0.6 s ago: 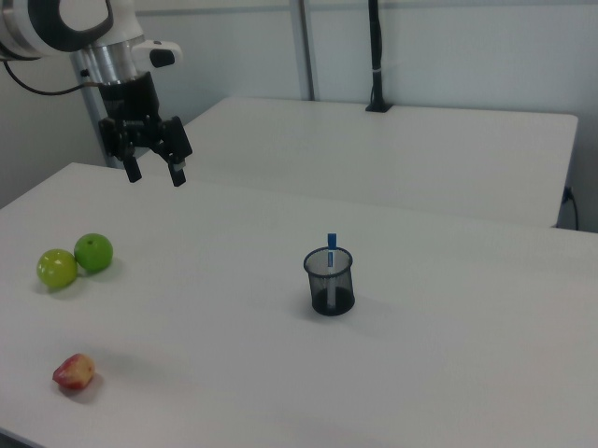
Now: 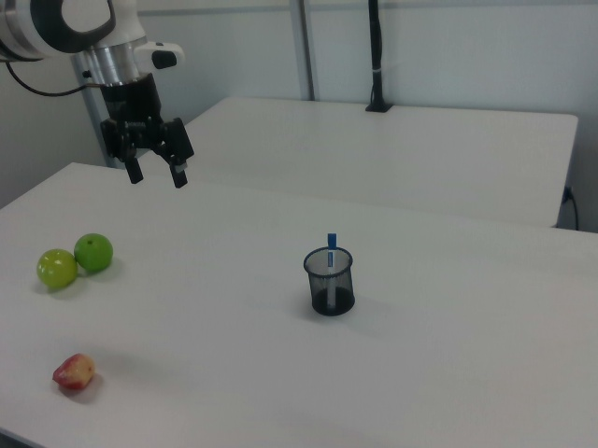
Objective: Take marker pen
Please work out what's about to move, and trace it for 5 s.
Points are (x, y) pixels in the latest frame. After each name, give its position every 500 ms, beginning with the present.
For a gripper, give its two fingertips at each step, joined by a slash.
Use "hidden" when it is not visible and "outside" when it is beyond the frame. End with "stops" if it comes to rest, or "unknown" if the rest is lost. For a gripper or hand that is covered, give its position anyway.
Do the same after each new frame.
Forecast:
blue and white marker pen: (332, 273) (332, 273) (332, 273) (332, 273) (332, 273) (332, 273) (332, 273) (333, 272) (333, 271) (333, 258) (332, 236)
gripper: (182, 185)/(142, 182) (187, 189)/(147, 185) (234, 192)/(196, 188) (304, 214)/(266, 209) (351, 231)/(313, 227) (360, 240)/(324, 236) (350, 242)/(330, 240) (345, 242)/(334, 241) (343, 241)/(336, 240) (344, 235)/(337, 235) (343, 205)/(336, 205)

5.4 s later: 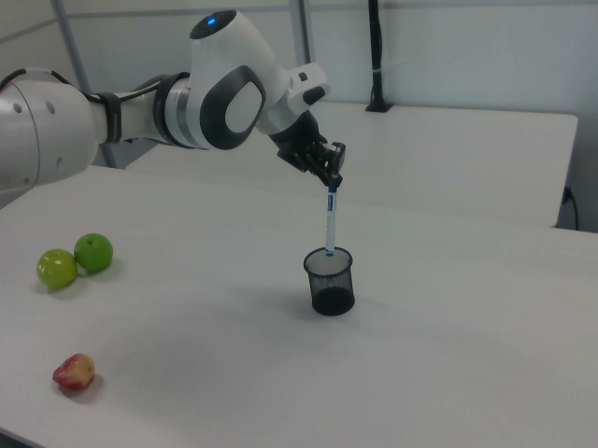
blue and white marker pen: (332, 217) (311, 215) (258, 233) (203, 251) (189, 272) (180, 291) (181, 300) stops
gripper: (339, 183)/(332, 182) (323, 181)/(316, 180) (261, 192)/(254, 191) (218, 220)/(211, 219) (200, 253)/(193, 252) (198, 264)/(191, 263) (198, 268)/(186, 265) (208, 266)/(174, 259) (210, 259)/(174, 252) (213, 220)/(176, 218) (207, 190)/(168, 187)

